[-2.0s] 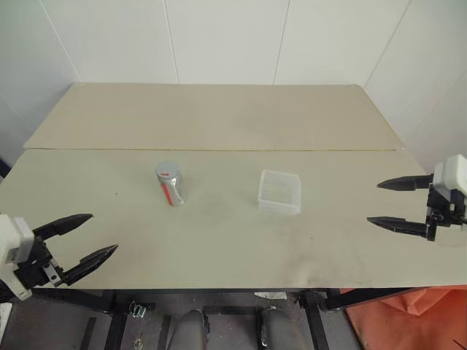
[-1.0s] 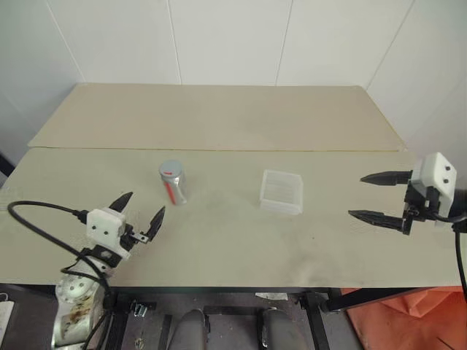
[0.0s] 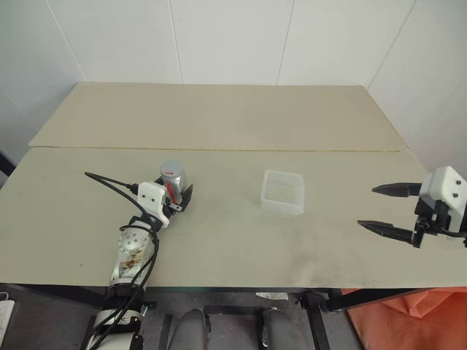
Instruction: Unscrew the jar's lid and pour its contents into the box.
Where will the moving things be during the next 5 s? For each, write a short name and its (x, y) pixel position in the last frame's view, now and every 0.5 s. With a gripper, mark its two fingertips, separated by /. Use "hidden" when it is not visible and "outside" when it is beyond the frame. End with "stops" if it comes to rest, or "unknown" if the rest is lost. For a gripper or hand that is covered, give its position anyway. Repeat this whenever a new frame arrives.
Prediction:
silver jar with red stripe: (176, 185) (179, 182) (217, 184) (234, 194) (237, 196) (242, 203) (251, 216) (250, 214) (246, 209) (246, 190) (247, 189)
grey lid with red arrow: (171, 169) (174, 166) (214, 167) (234, 180) (238, 181) (245, 188) (256, 200) (253, 198) (248, 195) (249, 175) (250, 174)
left gripper: (166, 175)/(193, 184) (171, 175)/(192, 180) (211, 175)/(233, 188) (230, 185)/(247, 201) (234, 186)/(250, 203) (241, 192)/(256, 212) (252, 203)/(267, 227) (250, 201)/(264, 224) (246, 197)/(260, 218) (244, 179)/(258, 198) (244, 178)/(258, 197)
right gripper: (371, 190)/(357, 222) (358, 177)/(340, 209) (263, 165)/(239, 192) (247, 161)/(223, 187) (239, 165)/(220, 186) (238, 175)/(232, 198) (240, 189)/(252, 217) (251, 180)/(259, 212) (275, 162)/(270, 201) (266, 154)/(238, 179) (256, 159)/(229, 180)

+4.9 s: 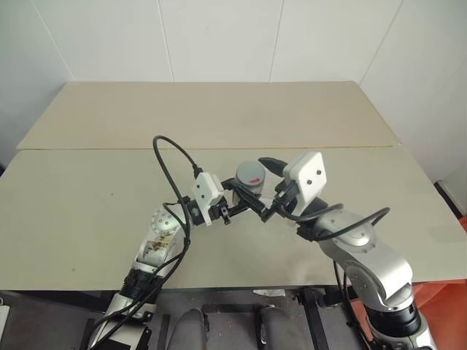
silver jar with red stripe: (247, 189) (247, 190) (255, 207) (259, 215) (260, 211) (263, 207) (262, 204) (256, 199) stops
grey lid with red arrow: (250, 174) (250, 175) (261, 191) (266, 199) (266, 194) (269, 190) (267, 187) (260, 181) (260, 182) (262, 183) (266, 184)
left gripper: (244, 178)/(258, 197) (244, 179)/(258, 198) (256, 195)/(269, 217) (261, 202)/(274, 226) (261, 198)/(275, 220) (262, 194)/(278, 215) (259, 191)/(277, 212) (253, 187)/(270, 207) stops
right gripper: (258, 159)/(229, 181) (251, 160)/(231, 177) (250, 177)/(251, 203) (247, 183)/(261, 217) (259, 168)/(266, 210) (262, 157)/(255, 198) (263, 158)/(250, 194) (284, 159)/(270, 193) (271, 161)/(261, 203) (255, 157)/(243, 195) (268, 159)/(255, 195)

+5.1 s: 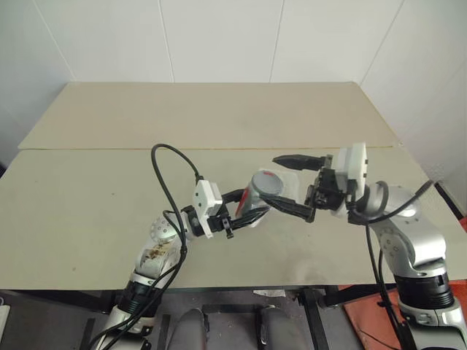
silver jar with red stripe: (258, 201) (256, 199) (256, 198) (258, 196) (257, 197) (256, 195) (253, 189) (250, 189) (253, 192) (256, 194) (257, 195)
grey lid with red arrow: (267, 184) (263, 182) (263, 181) (263, 178) (271, 180) (269, 176) (263, 169) (253, 170) (257, 174) (260, 176) (262, 176)
left gripper: (252, 189)/(270, 208) (252, 188)/(269, 207) (252, 186)/(269, 205) (253, 184)/(269, 203) (252, 184)/(267, 203) (251, 182)/(267, 199) (248, 176)/(265, 193) (247, 177)/(264, 193) (250, 181)/(268, 198) stops
right gripper: (272, 160)/(259, 195) (272, 155)/(257, 192) (263, 148)/(247, 185) (260, 149)/(242, 182) (282, 155)/(263, 188) (296, 170)/(284, 196) (282, 189)/(273, 216) (268, 184)/(257, 215) (271, 179)/(258, 211) (271, 147)/(252, 181) (260, 148)/(244, 182)

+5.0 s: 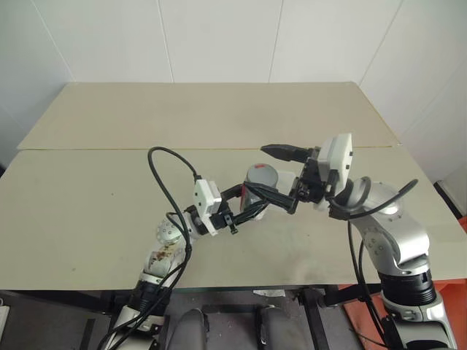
silver jar with red stripe: (257, 195) (256, 194) (254, 193) (254, 193) (256, 193) (256, 193) (255, 192) (255, 193) (253, 193) (245, 189) (245, 174)
grey lid with red arrow: (262, 176) (262, 175) (261, 174) (261, 174) (265, 175) (264, 174) (264, 174) (263, 175) (293, 169) (337, 204) (351, 243)
left gripper: (252, 182)/(270, 201) (251, 182)/(268, 199) (248, 181)/(266, 198) (248, 181)/(266, 198) (251, 181)/(269, 198) (250, 181)/(268, 198) (250, 181)/(268, 198) (250, 181)/(268, 198) (250, 183)/(267, 200) (241, 179)/(257, 195) (241, 163)/(254, 176)
right gripper: (260, 148)/(244, 182) (272, 151)/(255, 185) (286, 154)/(269, 187) (298, 157)/(282, 189) (269, 155)/(255, 187) (263, 157)/(250, 189) (261, 159)/(249, 185) (260, 160)/(250, 184) (289, 157)/(279, 176) (335, 195)/(320, 207) (346, 223)/(328, 235)

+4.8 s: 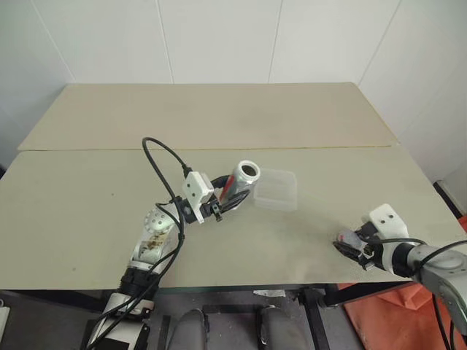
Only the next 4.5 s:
silver jar with red stripe: (239, 185) (254, 158) (269, 134) (276, 136) (260, 128) (227, 138) (221, 174) (220, 180) stops
grey lid with red arrow: (349, 241) (355, 245) (361, 250) (361, 250) (360, 248) (356, 244) (352, 242) stops
small dark bead: hidden hidden hidden hidden (295, 202) (288, 199) (284, 199) stops
left gripper: (234, 175)/(250, 190) (252, 145)/(261, 153) (271, 130)/(280, 126) (279, 132)/(288, 129) (260, 125)/(273, 125) (221, 132)/(238, 137) (214, 166)/(236, 173) (205, 173)/(232, 186) (178, 193)/(201, 212) (150, 213)/(170, 238)
right gripper: (347, 233)/(333, 242) (343, 209)/(322, 225) (339, 190)/(312, 211) (343, 193)/(315, 214) (343, 195)/(315, 214) (334, 192)/(307, 213) (327, 192)/(302, 213) (329, 194)/(305, 216) (328, 194)/(306, 218) (327, 194)/(308, 220)

